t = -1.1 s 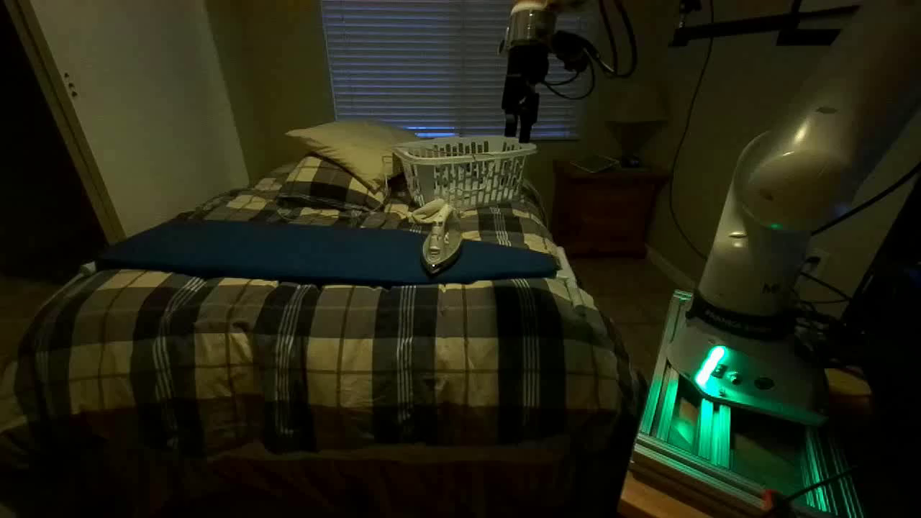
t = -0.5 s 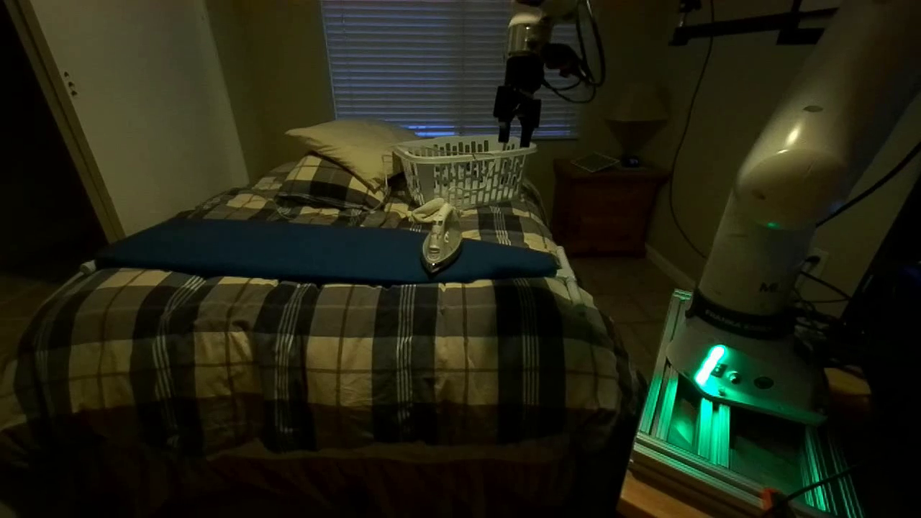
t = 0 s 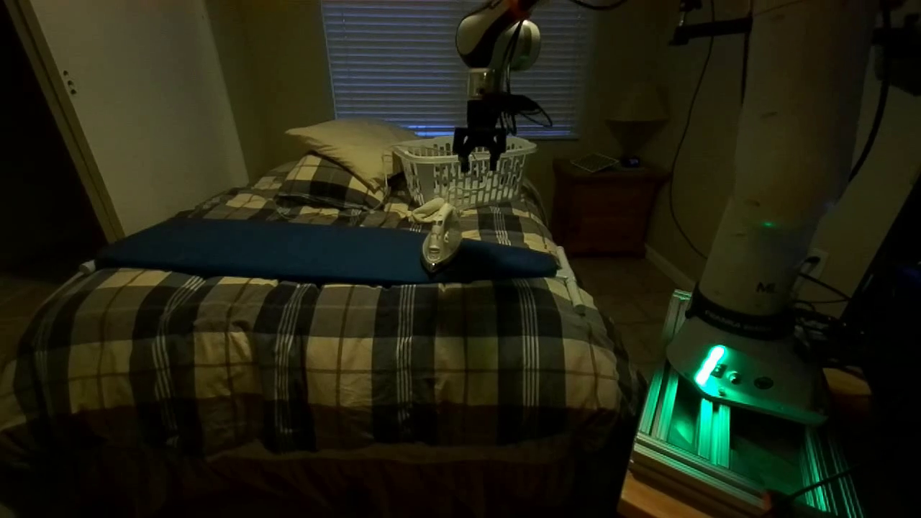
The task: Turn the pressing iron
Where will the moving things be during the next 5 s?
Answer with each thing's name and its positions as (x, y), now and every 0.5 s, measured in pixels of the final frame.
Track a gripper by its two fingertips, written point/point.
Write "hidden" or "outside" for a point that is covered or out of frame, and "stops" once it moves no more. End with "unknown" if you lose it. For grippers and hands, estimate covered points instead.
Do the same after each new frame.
gripper: (493, 171)/(468, 173) (474, 184)/(446, 190) (461, 200)/(433, 207) (456, 212)/(428, 219) (453, 218)/(434, 223) (443, 212)/(434, 217) (433, 211)/(426, 217) (427, 216)/(422, 222) (433, 218)/(430, 224) (444, 205)/(436, 217) (447, 170)/(435, 182)

